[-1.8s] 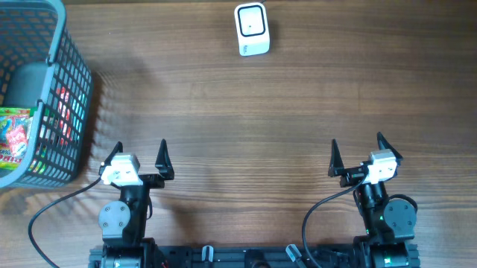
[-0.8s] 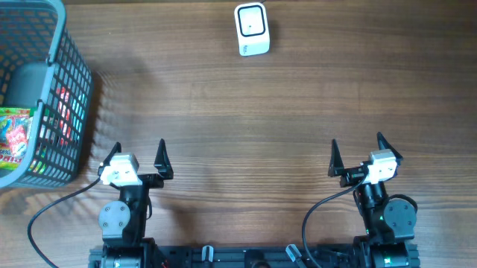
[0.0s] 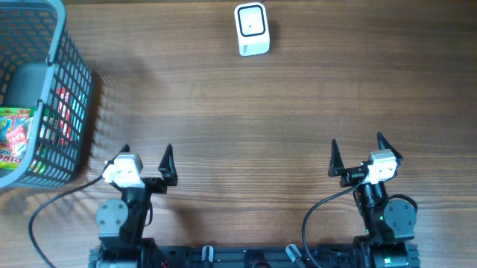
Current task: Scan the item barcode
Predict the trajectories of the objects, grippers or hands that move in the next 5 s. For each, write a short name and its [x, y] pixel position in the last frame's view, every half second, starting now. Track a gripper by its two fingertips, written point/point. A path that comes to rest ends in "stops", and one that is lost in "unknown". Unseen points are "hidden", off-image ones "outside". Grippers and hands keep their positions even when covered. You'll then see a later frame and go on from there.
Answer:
robot's left gripper: [130, 146]/[168, 146] [111, 137]/[157, 137] [64, 84]/[116, 71] outside outside outside/[25, 98] [5, 124]/[43, 114] [28, 128]/[61, 119] [40, 132]/[65, 126] [35, 127]/[65, 119] [35, 129]/[60, 122]

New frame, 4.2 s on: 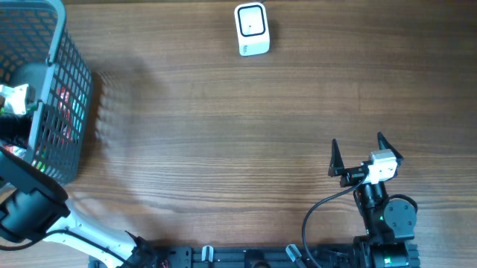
green-lidded jar: [36, 122] hidden hidden hidden hidden hidden hidden [81, 58] [170, 85] [225, 100] [250, 111]
robot's left gripper: [38, 131]/[67, 124] [37, 127]/[63, 120] [38, 130]/[60, 121] [40, 129]/[59, 120] [41, 127]/[58, 119] outside/[7, 81] outside [80, 56]/[109, 55] [168, 79]/[190, 81] [221, 93]/[241, 97] [243, 108]/[262, 109]

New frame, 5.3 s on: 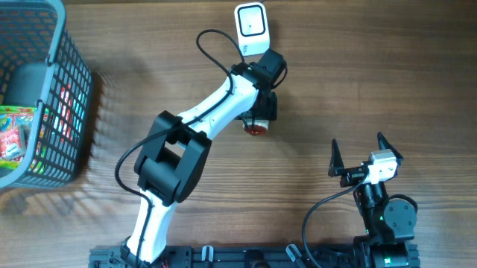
teal packet: [72, 112] [72, 112] [72, 112] [72, 112] [72, 112] [72, 112] [72, 112] [72, 112] [70, 111] [67, 109] [53, 96]
red stick sachet: [64, 115] [64, 115] [64, 115] [64, 115] [64, 115] [64, 115] [64, 115] [64, 115] [63, 115] [61, 117] [51, 118]
robot's left gripper: [248, 113]/[270, 114] [242, 112]/[275, 114] [226, 56]/[263, 56] [22, 32]/[61, 3] outside [5, 128]/[35, 101] [28, 122]/[57, 103] [50, 121]/[79, 108] [54, 121]/[74, 109] [52, 119]/[73, 106] [56, 115]/[67, 109]

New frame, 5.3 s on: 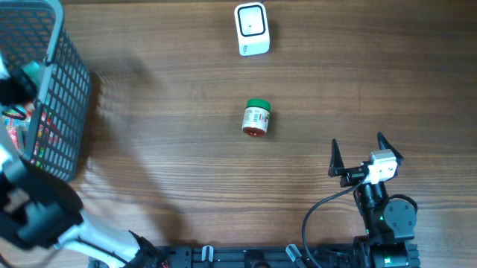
teal packet: [34, 80] [4, 69] hidden [102, 78] [177, 117] [183, 136] [184, 136] stops
red stick sachet: [40, 119] [10, 100] [31, 99] [119, 124] [194, 147] [233, 164] stops
robot's left gripper: [25, 91]/[34, 87] outside outside [108, 76]/[109, 75] [185, 120]/[204, 117] [182, 123]/[216, 118] [179, 121]/[198, 118] [187, 123]/[200, 121] [183, 133]/[216, 131] [156, 127]/[186, 113] [171, 128]/[183, 119]

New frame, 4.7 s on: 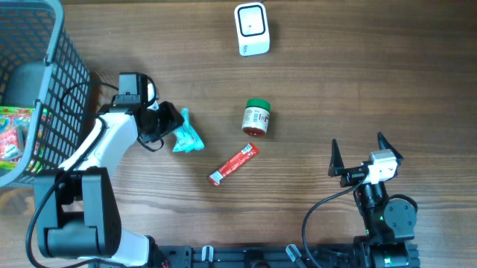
teal packet: [187, 132] [185, 133] [182, 135] [159, 140] hidden [186, 131] [189, 136] [187, 140] stops
robot's left gripper: [169, 128]/[182, 120] [172, 133]/[183, 125] [179, 129]/[179, 129] [149, 126]/[149, 126] [153, 139]/[153, 140] [179, 129]/[186, 131] [202, 141]/[209, 142] [192, 113]/[192, 113] [184, 127]/[184, 127] [182, 133]/[190, 130] [164, 123]/[177, 119]

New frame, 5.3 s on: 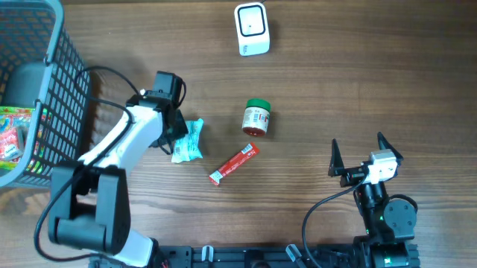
teal packet: [187, 141] [198, 152] [203, 157] [208, 160] [221, 165] stops
red stick sachet: [234, 164] [234, 164] [234, 164] [236, 165] [242, 168] stops
robot's left gripper: [163, 139]/[174, 135] [192, 141]/[203, 138] [169, 144]/[179, 140] [183, 164]/[191, 161] [207, 159]/[213, 156] [154, 87]/[178, 76] outside/[34, 28] outside/[8, 107] outside/[29, 121] outside/[36, 132] [5, 148]/[41, 130]

